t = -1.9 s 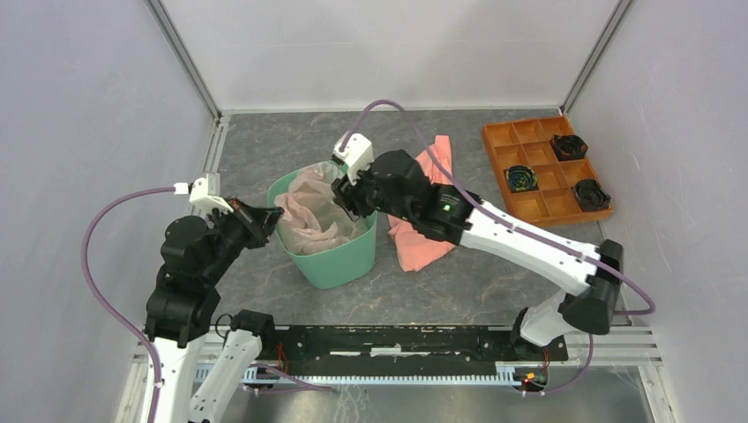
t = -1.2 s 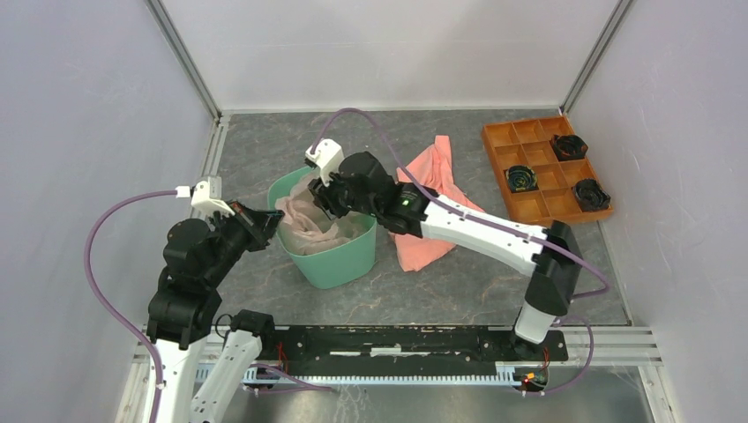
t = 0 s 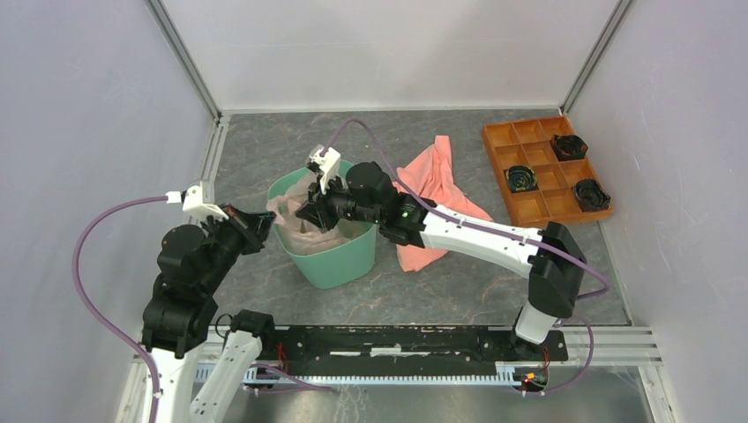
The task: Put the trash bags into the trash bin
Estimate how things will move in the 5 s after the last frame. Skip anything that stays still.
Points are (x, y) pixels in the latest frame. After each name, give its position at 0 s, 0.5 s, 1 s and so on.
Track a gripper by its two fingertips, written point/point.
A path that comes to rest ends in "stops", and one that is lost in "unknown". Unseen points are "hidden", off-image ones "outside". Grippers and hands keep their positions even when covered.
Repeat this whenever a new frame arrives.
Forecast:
robot's left gripper: (273, 211)/(273, 211) (260, 207)/(260, 207) (236, 209)/(236, 209) (221, 204)/(221, 204) (214, 200)/(244, 189) (243, 221)/(271, 208) (261, 213)/(275, 204) (247, 194)/(247, 194) (220, 201)/(220, 201) (231, 208)/(231, 208) (233, 210)/(233, 210)
robot's right gripper: (297, 212)/(298, 210) (360, 202)/(360, 202) (410, 206)/(410, 206) (424, 206)/(424, 206) (411, 204)/(411, 204) (405, 204)/(405, 204) (407, 203)/(407, 202) (410, 202)/(410, 202) (419, 210)/(419, 210) (411, 210)/(429, 194) (370, 190)/(390, 154)

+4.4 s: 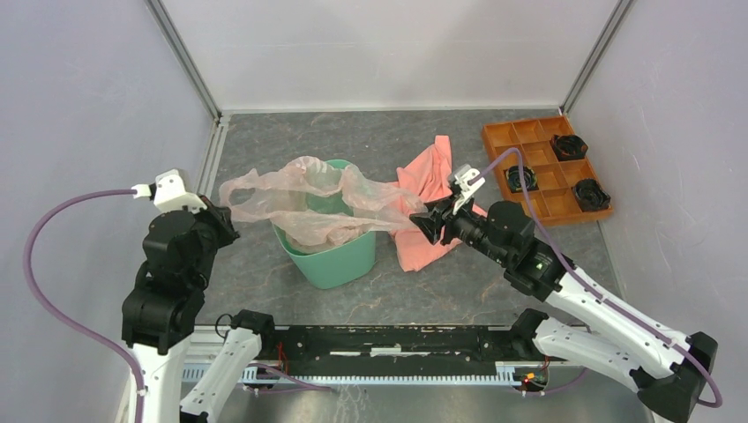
translucent pink trash bag: (318, 202) (316, 202) (313, 203) (310, 204) (312, 206) (308, 206) (304, 203) (304, 210) (313, 211) (315, 212) (319, 213)
robot's left gripper: (227, 208)/(227, 208) (233, 210)/(233, 210) (233, 210)/(233, 210) (241, 206)/(241, 206) (231, 207)/(231, 207) (230, 210)/(230, 210) (221, 204)/(221, 204) (225, 206)/(225, 206) (240, 211)/(240, 211) (239, 216)/(239, 216) (243, 218)/(243, 218)
robot's right gripper: (410, 215)/(422, 205) (393, 188)/(418, 154) (326, 229)/(335, 201) (321, 245)/(321, 242) (319, 280)/(320, 276) (311, 252)/(320, 218) (306, 248)/(309, 237) (298, 275)/(299, 270) (323, 285)/(332, 246) (386, 219)/(414, 194) (398, 232)/(401, 229)

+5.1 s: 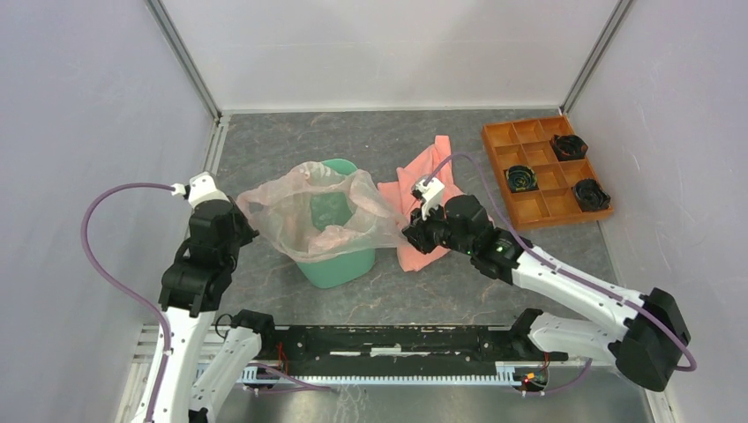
robot's left gripper: (244, 218)/(244, 218) (233, 221)/(243, 215) (209, 205)/(246, 198) (274, 184)/(306, 200) (266, 178)/(278, 182) (266, 156)/(277, 158) (262, 154)/(278, 155) (259, 156)/(269, 156) (260, 170)/(277, 168) (230, 166)/(267, 161) (229, 208)/(263, 200)
robot's right gripper: (401, 232)/(402, 231) (404, 232)/(414, 222) (402, 216)/(429, 190) (363, 196)/(386, 171) (364, 203)/(385, 180) (364, 191)/(387, 169) (342, 165)/(364, 140) (377, 185)/(383, 180) (385, 194)/(389, 191) (388, 191)/(398, 183) (393, 202)/(412, 185)

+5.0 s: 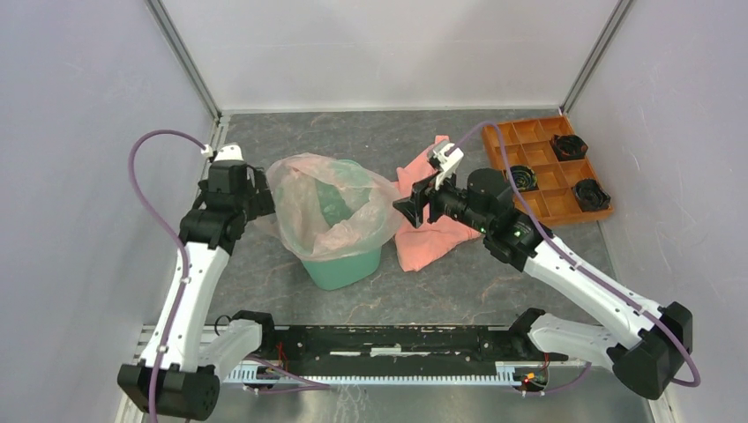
robot's left gripper: (230, 209)/(263, 200) (269, 219)/(275, 216) (291, 242)/(291, 242) (296, 252)/(296, 252) (296, 260)/(296, 260) (266, 267)/(274, 243) (233, 188)/(260, 177) (300, 181)/(316, 179) (302, 194)/(315, 191) (302, 195)/(311, 192) (281, 186)/(290, 184)
robot's right gripper: (393, 203)/(412, 186) (389, 219)/(397, 209) (387, 225)/(389, 222) (393, 224)/(397, 221) (389, 228)/(399, 218) (396, 220)/(418, 198) (394, 213)/(412, 193) (347, 182)/(363, 160) (339, 175)/(344, 171) (329, 187)/(342, 173) (320, 242)/(324, 234)

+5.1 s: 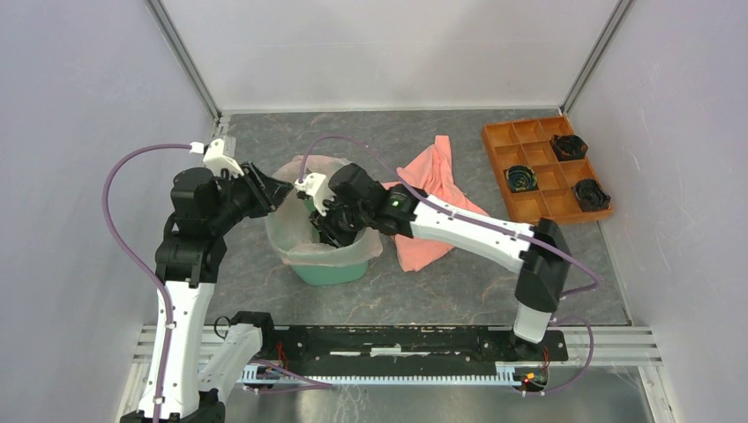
robot's left gripper: (281, 187)/(290, 184) (293, 190)/(297, 189) (319, 194)/(319, 194) (295, 200)/(295, 200) (308, 205)/(311, 204) (302, 196)/(313, 194) (258, 172)/(286, 161) (258, 199)/(281, 187) (283, 232)/(298, 221) (271, 243)/(289, 223) (255, 244)/(270, 224)
robot's right gripper: (322, 244)/(325, 237) (325, 204)/(337, 188) (335, 183)/(340, 178) (336, 189)/(345, 180) (343, 189)/(352, 181) (332, 190)/(346, 176) (377, 177)/(402, 159) (392, 194)/(414, 179) (374, 204)/(394, 190) (378, 203)/(398, 189) (382, 200)/(404, 184)

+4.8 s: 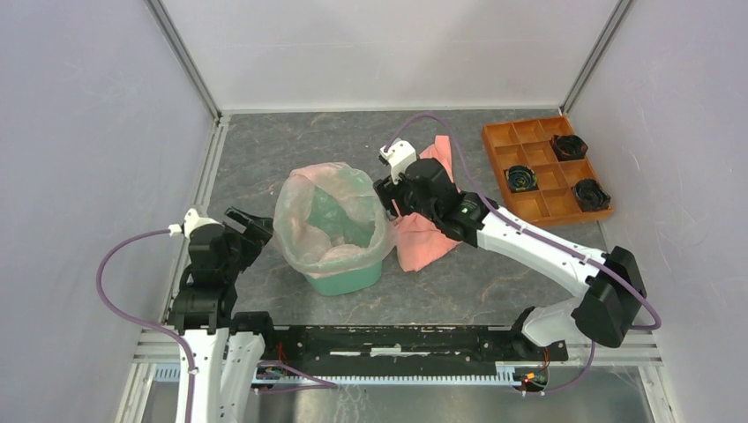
translucent pink trash bag: (332, 221) (332, 224) (330, 225) (328, 224) (326, 225) (318, 228) (276, 239) (276, 237) (277, 234) (282, 201) (291, 161)
green trash bin: (334, 231) (333, 233) (332, 234) (331, 234) (329, 234) (321, 236) (280, 248) (278, 248) (275, 248) (280, 217) (290, 179)
robot's left gripper: (252, 243)/(270, 220) (277, 254)/(286, 242) (286, 264)/(294, 249) (263, 277)/(278, 247) (250, 274)/(263, 244) (220, 240)/(238, 213) (239, 178)/(265, 166) (260, 203)/(285, 189) (284, 197)/(304, 181) (285, 170)/(303, 155) (290, 124)/(307, 112)
robot's right gripper: (382, 199)/(404, 183) (380, 205)/(401, 189) (374, 215)/(394, 200) (375, 215)/(394, 199) (375, 215)/(395, 200) (368, 218)/(387, 203) (318, 222)/(337, 213) (347, 217)/(373, 195) (374, 246)/(398, 223) (362, 254)/(384, 230) (359, 247)/(383, 225)

